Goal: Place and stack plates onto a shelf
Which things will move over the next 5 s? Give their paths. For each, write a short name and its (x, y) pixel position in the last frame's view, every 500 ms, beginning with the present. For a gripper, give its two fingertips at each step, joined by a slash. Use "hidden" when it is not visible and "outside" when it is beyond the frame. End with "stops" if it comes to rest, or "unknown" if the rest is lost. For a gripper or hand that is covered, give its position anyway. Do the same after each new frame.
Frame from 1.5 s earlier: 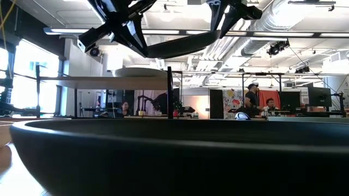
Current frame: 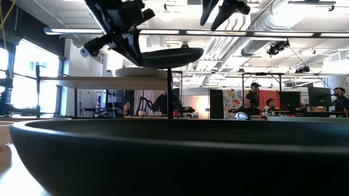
black plate: (170, 58) (158, 59) (146, 60) (141, 61) (141, 62) (141, 64) (143, 67) (142, 69) stops
robot's left gripper: (142, 65)/(142, 65) (143, 54)/(143, 55) (135, 54)/(135, 54) (131, 57)/(131, 57) (133, 56)/(133, 56) (132, 61)/(132, 61) (134, 63)/(134, 64) (134, 67)/(133, 67) (134, 67)/(133, 67) (134, 66)/(133, 66) (141, 48)/(140, 48)
robot's right gripper: (202, 26)/(210, 30) (203, 28)/(210, 32) (207, 36)/(213, 39) (210, 40)/(216, 42) (210, 40)/(215, 43) (211, 41)/(217, 43) (211, 41)/(217, 43) (211, 41)/(217, 43) (211, 41)/(217, 43) (211, 41)/(217, 43) (216, 43)/(221, 45)

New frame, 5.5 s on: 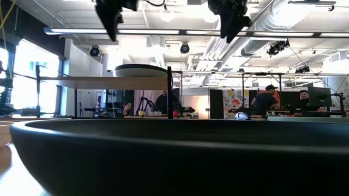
pale green plate: (314, 127) (314, 127) (314, 127) (314, 127) (314, 127) (314, 127) (314, 127) (314, 127) (314, 125) (307, 105) (293, 73)
robot's left gripper: (113, 41)/(112, 40) (99, 19)/(97, 17) outside outside outside outside outside outside outside outside outside
robot's right gripper: (222, 38)/(227, 42) (221, 17)/(229, 24) (231, 13)/(244, 20) (248, 48)/(260, 48) (248, 77)/(258, 73) (283, 95)/(291, 90) (289, 123)/(298, 118) (294, 132)/(301, 127) (301, 130)/(301, 130) (293, 101)/(293, 101) (264, 61)/(264, 61)

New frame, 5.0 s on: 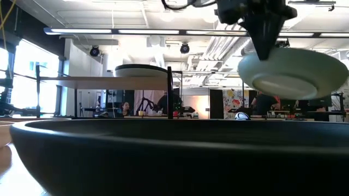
pale green plate: (293, 73) (257, 55) (223, 38) (200, 34) (185, 32) (178, 31) (173, 30) (170, 27) (169, 26) (169, 26) (161, 32)
robot's left gripper: outside outside outside (102, 22)/(107, 20) (125, 35)/(130, 33) (139, 36)/(144, 33) (141, 36)/(146, 33) (141, 36)/(145, 33) (143, 34)/(143, 34) (142, 35)/(143, 35) (138, 38)/(138, 38)
robot's right gripper: (264, 61)/(264, 61) (235, 33)/(235, 33) (215, 21)/(215, 21) (211, 24)/(211, 24) (204, 25)/(204, 25) (204, 27)/(204, 27) (198, 26)/(198, 26) (192, 24)/(192, 24) (191, 23)/(191, 23) (191, 24)/(191, 24) (194, 25)/(191, 23)

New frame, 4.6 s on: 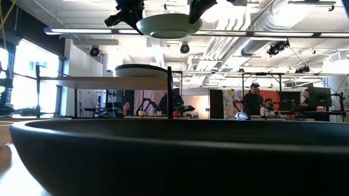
pale green plate: (169, 26) (159, 34) (149, 42) (139, 51) (140, 56) (141, 61) (141, 64) (141, 67) stops
robot's left gripper: (142, 35)/(142, 35) (137, 39)/(137, 39) (127, 46)/(127, 46) (117, 51)/(117, 51) (120, 59)/(120, 59) (121, 64)/(122, 64) (118, 64)/(119, 64) (111, 65)/(116, 64) (113, 64)/(117, 63) (112, 47)/(116, 45) (112, 36)/(115, 32)
robot's right gripper: (191, 24)/(191, 24) (195, 25)/(191, 23) (201, 29)/(197, 27) (206, 34)/(202, 33) (204, 34)/(201, 33) (204, 34)/(201, 33) (204, 34)/(201, 33) (204, 34)/(201, 33) (203, 34)/(200, 33) (205, 28)/(203, 31) (216, 22)/(214, 28)

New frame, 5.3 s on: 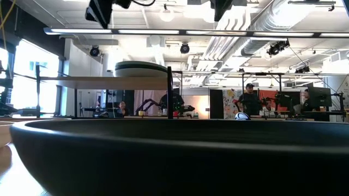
black plate: (202, 160) (202, 160) (202, 160) (202, 160) (202, 160) (202, 160) (202, 160) (202, 158) (203, 155) (206, 150) (215, 124)
robot's left gripper: (105, 29)/(107, 24) (88, 12)/(87, 6) outside outside outside outside outside outside outside outside outside
robot's right gripper: (217, 13)/(217, 20) outside outside/(242, 4) (229, 32)/(233, 40) (201, 74)/(206, 79) (203, 116)/(205, 116) (192, 124)/(194, 123) (189, 136)/(191, 135) (196, 138)/(196, 138) (202, 117)/(202, 117) (207, 83)/(207, 83)

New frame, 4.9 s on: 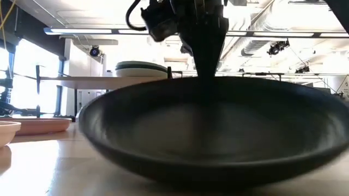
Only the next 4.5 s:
black plate: (216, 132) (208, 95) (200, 58) (198, 51) (194, 53) (192, 53) (190, 51) (189, 51) (185, 51) (166, 45)
robot's left gripper: outside (99, 9)/(97, 4) (121, 25)/(123, 22) (139, 31)/(142, 29) (147, 43)/(151, 40) (158, 50)/(162, 48) (161, 53)/(165, 51) (162, 53)/(163, 52) (161, 53)/(161, 52) (142, 46)/(142, 46)
robot's right gripper: (205, 90)/(205, 90) (211, 60)/(211, 60) (209, 38)/(209, 38) (212, 40)/(212, 40) (208, 44)/(208, 44) (208, 45)/(208, 45) (205, 44)/(205, 44) (204, 44)/(204, 44) (201, 42)/(203, 43) (198, 41)/(201, 42)

